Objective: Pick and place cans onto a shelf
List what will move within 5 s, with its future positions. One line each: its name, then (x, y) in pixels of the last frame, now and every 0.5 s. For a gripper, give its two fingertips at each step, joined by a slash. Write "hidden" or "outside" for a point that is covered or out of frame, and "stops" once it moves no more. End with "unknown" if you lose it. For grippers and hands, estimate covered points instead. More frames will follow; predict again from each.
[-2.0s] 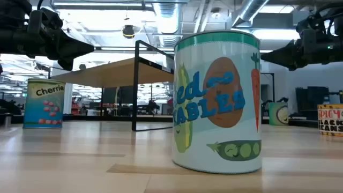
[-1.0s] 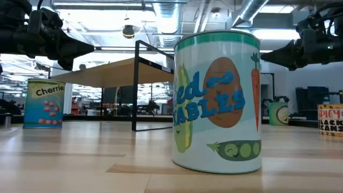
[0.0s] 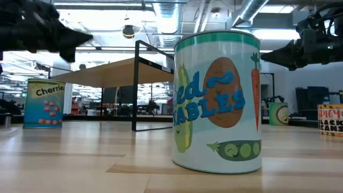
orange and white can: hidden hidden hidden hidden hidden hidden hidden (87, 11) (99, 36) hidden hidden
robot's left gripper: (91, 36)/(91, 36) (83, 32)/(83, 32) (55, 47)/(55, 47) outside outside outside outside (72, 14)/(72, 14) (96, 32)/(96, 32) (102, 63)/(102, 63) (103, 67)/(103, 67)

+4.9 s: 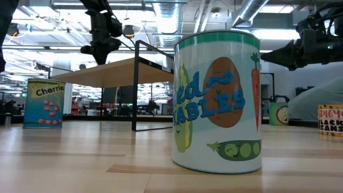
robot's left gripper: (102, 68)/(102, 68) (103, 67)/(104, 67) (104, 67)/(104, 67) (104, 67)/(104, 67) (104, 67)/(105, 67) (106, 67)/(106, 67) (106, 69)/(106, 69) (103, 70)/(105, 70) (107, 60)/(108, 60) (129, 20)/(129, 20) (120, 32)/(120, 32)

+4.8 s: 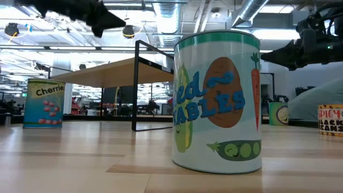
yellow and blue cherries can: hidden hidden hidden hidden hidden hidden hidden hidden (165, 43) (157, 46) (145, 50)
robot's left gripper: (125, 24)/(125, 24) (115, 40)/(115, 40) (115, 32)/(115, 32) (114, 30)/(114, 30) (115, 35)/(115, 35) (115, 36)/(115, 36) (115, 37)/(115, 37) (115, 37)/(115, 37) (115, 37)/(115, 37) (111, 32)/(111, 32) (110, 32)/(110, 32)
robot's right gripper: (261, 59)/(261, 59) (261, 58)/(261, 59) (260, 34)/(260, 34) (226, 62)/(226, 62) (208, 82)/(210, 82) (205, 96)/(207, 96) (206, 98)/(206, 98) (204, 80)/(204, 80) (177, 32)/(177, 32) (148, 35)/(149, 35) (137, 49)/(137, 49)

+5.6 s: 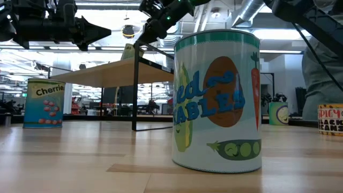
robot's left gripper: (110, 32)/(110, 32) (110, 32)/(110, 32) (111, 33)/(111, 33) (111, 35)/(111, 35) (111, 35)/(111, 35) (111, 35)/(111, 35) (111, 36)/(111, 36) (111, 36)/(111, 36) (116, 35)/(116, 35) (132, 42)/(132, 42) (150, 41)/(150, 41)
robot's right gripper: (134, 45)/(134, 45) (132, 40)/(133, 40) (147, 41)/(147, 41) (131, 50)/(131, 50) (130, 47)/(130, 47) (129, 53)/(129, 53) (137, 60)/(137, 60) (131, 56)/(131, 56) (141, 52)/(141, 52) (162, 40)/(162, 40) (194, 41)/(194, 41)

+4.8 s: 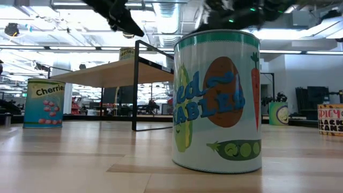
robot's left gripper: (142, 36)/(142, 36) (157, 55)/(157, 55) (150, 60)/(150, 60) (143, 62)/(143, 62) (141, 63)/(141, 63) (139, 64)/(139, 64) (137, 65)/(137, 65) (135, 62)/(135, 62) (147, 41)/(147, 41) (132, 31)/(132, 31) (131, 30)/(131, 30)
robot's right gripper: (183, 40)/(183, 40) (203, 42)/(203, 42) (206, 44)/(206, 44) (206, 44)/(206, 44) (206, 44)/(206, 44) (205, 44)/(206, 44) (206, 44)/(206, 44) (205, 44)/(206, 44) (206, 33)/(206, 33) (207, 40)/(207, 40) (215, 90)/(213, 91)

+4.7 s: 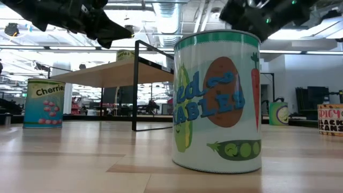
short yellow and pink can: hidden hidden hidden hidden hidden hidden hidden hidden hidden (218, 14) (212, 6)
robot's left gripper: (130, 34)/(130, 34) (129, 21)/(129, 21) (116, 21)/(116, 21) (113, 27)/(113, 27) (113, 27)/(113, 27) (113, 29)/(113, 29) (113, 28)/(113, 28) (113, 28)/(113, 28) (113, 28)/(113, 28) (101, 16)/(101, 16) (95, 14)/(95, 14)
robot's right gripper: (210, 64)/(209, 65) (221, 102)/(217, 102) (213, 124)/(211, 122) (206, 119)/(206, 118) (206, 118)/(206, 118) (207, 119)/(207, 118) (213, 84)/(212, 84) (217, 38)/(216, 38) (222, 24)/(221, 25) outside outside

